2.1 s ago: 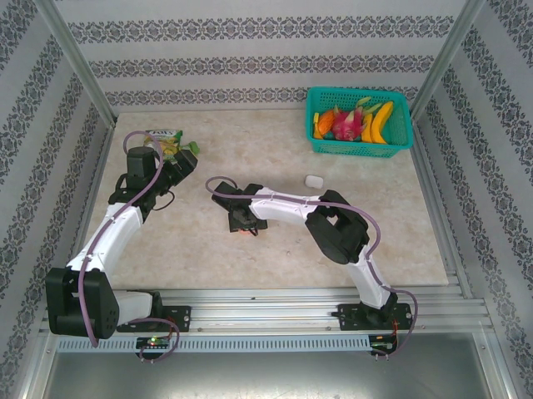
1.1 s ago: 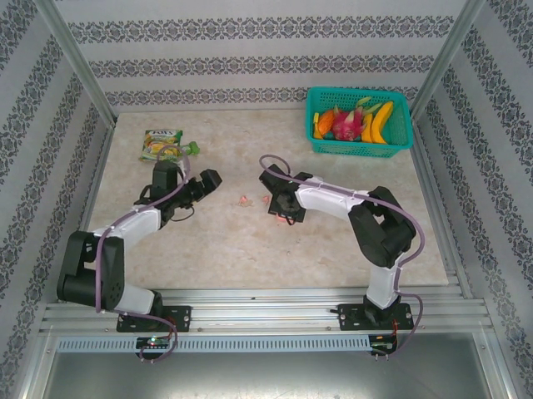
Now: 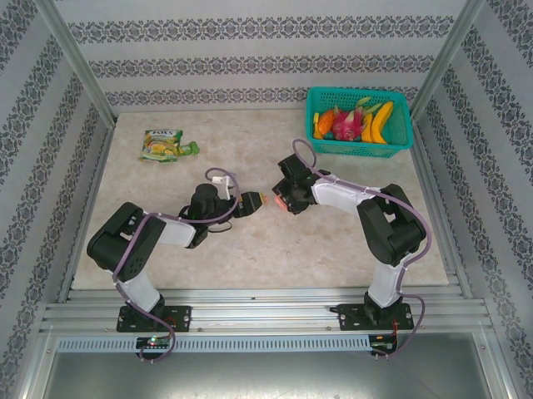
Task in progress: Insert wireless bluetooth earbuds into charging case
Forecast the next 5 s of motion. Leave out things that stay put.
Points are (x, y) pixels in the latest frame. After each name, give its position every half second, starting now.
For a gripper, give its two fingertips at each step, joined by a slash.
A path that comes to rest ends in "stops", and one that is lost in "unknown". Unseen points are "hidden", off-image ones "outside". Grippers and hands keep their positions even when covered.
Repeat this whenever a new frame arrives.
pink charging case: (282, 202) (274, 194) (269, 190) (267, 190) (267, 190) (268, 186) (273, 182) (274, 183) (274, 184) (277, 182) (279, 177)
robot's left gripper: (251, 200)/(264, 197) (259, 199)/(270, 197) (263, 194)/(272, 192) (265, 193)/(273, 192) (268, 191)/(271, 190) (269, 191)/(272, 190) (274, 183)/(276, 184) (276, 187)/(278, 187) (276, 187)/(278, 187) (277, 186)/(279, 186) (279, 181)/(280, 182)
robot's right gripper: (281, 193)/(291, 205) (273, 184)/(282, 197) (266, 182)/(275, 196) (265, 182)/(274, 195) (265, 180)/(273, 193) (281, 161)/(292, 178) (291, 186)/(306, 189) (284, 183)/(297, 184) (280, 179)/(291, 180) (295, 184)/(305, 189) (293, 183)/(300, 185)

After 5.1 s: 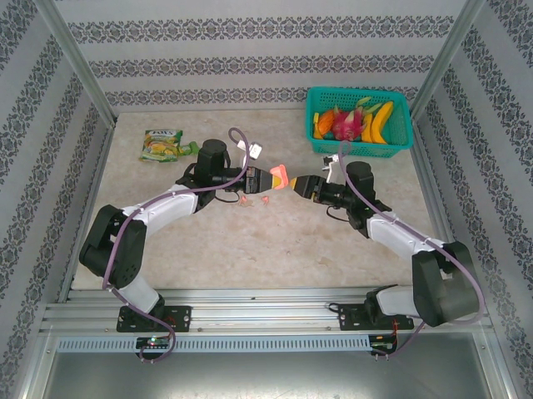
pink charging case: (279, 176) (279, 176) (281, 175) (283, 173) (285, 170) (288, 167) (287, 166) (284, 167) (282, 170) stops
robot's left gripper: (279, 181)/(281, 181) (280, 181)/(281, 182) (282, 181)/(284, 181) (282, 179)/(284, 180) (278, 175)/(288, 179) (262, 149)/(282, 160) (248, 155)/(268, 174) (258, 170)/(271, 187) (265, 176)/(274, 188) (269, 177)/(276, 186) (273, 177)/(277, 183)
robot's right gripper: (291, 183)/(298, 186) (287, 180)/(293, 183) (286, 179)/(289, 181) (287, 180)/(287, 180) (291, 177)/(291, 177) (298, 171)/(298, 171) (299, 167)/(299, 167) (292, 167)/(292, 167) (289, 173)/(289, 173) stops

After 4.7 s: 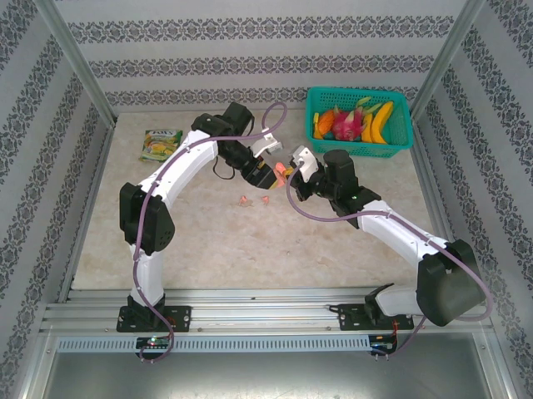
pink charging case: (281, 173) (281, 172) (281, 171) (280, 172) (280, 173) (271, 173) (256, 174) (241, 172) (226, 161) (213, 149) (208, 147)
robot's left gripper: (270, 177)/(277, 185) (273, 178)/(278, 184) (275, 176)/(278, 182) (274, 177)/(278, 182) (275, 178)/(277, 181) (271, 184)/(274, 186) (255, 178)/(258, 182) (241, 178)/(245, 183) (227, 162)/(233, 166) (214, 149)/(219, 152) (206, 145)/(212, 147)
robot's right gripper: (287, 173)/(287, 173) (286, 172)/(286, 172) (286, 171)/(286, 171) (286, 171)/(286, 171) (286, 172)/(287, 172) (299, 162)/(321, 150) (306, 156)/(333, 153) (305, 155)/(330, 160) (269, 165)/(287, 169) (247, 194)/(264, 197) (236, 185)/(251, 190)

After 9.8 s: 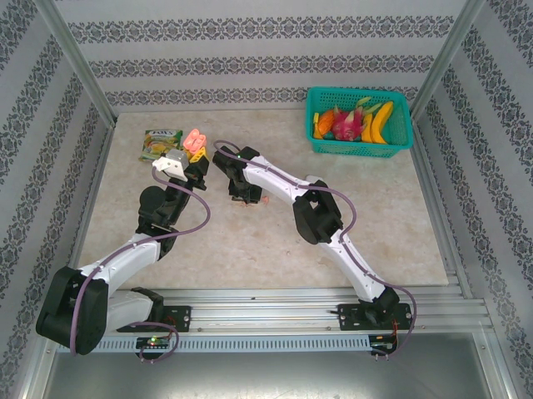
pink charging case: (195, 141) (195, 142) (196, 142) (199, 145) (214, 154) (230, 162) (252, 152) (267, 144) (269, 140) stops
robot's left gripper: (198, 145)/(204, 147) (198, 145)/(204, 147) (200, 147)/(206, 149) (200, 148)/(206, 150) (217, 159)/(222, 162) (232, 170)/(236, 173) (253, 156)/(257, 160) (272, 149)/(276, 154) (270, 143)/(275, 148) stops
robot's right gripper: (244, 200)/(253, 201) (245, 200)/(252, 201) (250, 198)/(256, 199) (257, 187)/(263, 188) (280, 184)/(287, 185) (289, 159)/(296, 161) (289, 136)/(297, 138) (277, 133)/(284, 134) (276, 134)/(282, 135) (269, 133)/(276, 134) (268, 135)/(275, 136)

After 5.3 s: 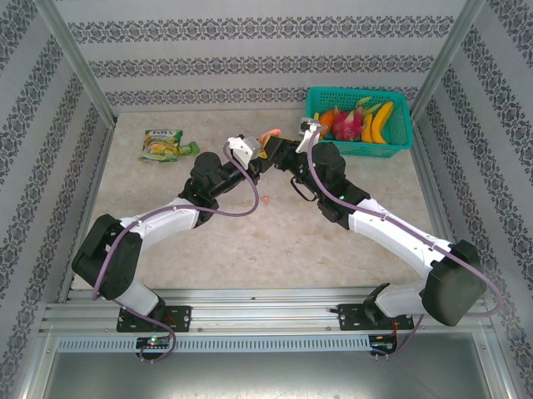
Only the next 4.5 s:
pink charging case: (271, 139) (270, 139) (270, 139) (270, 139) (270, 139) (270, 142) (265, 152) (246, 161) (215, 155) (200, 152)
pink earbud: hidden hidden hidden hidden hidden hidden (263, 156) (243, 166) (213, 160) (199, 157)
robot's left gripper: (272, 144)/(277, 149) (272, 145)/(276, 150) (271, 144)/(276, 149) (272, 147)/(276, 151) (271, 147)/(276, 152) (272, 146)/(276, 150) (268, 159)/(272, 165) (251, 169)/(255, 174) (218, 159)/(223, 162) (201, 156)/(207, 159)
robot's right gripper: (268, 137)/(274, 138) (270, 137)/(276, 139) (268, 137)/(274, 138) (267, 142)/(273, 142) (263, 138)/(276, 141) (267, 131)/(282, 136) (308, 137)/(321, 144) (308, 176)/(324, 184) (264, 194)/(282, 197) (258, 195)/(275, 196)

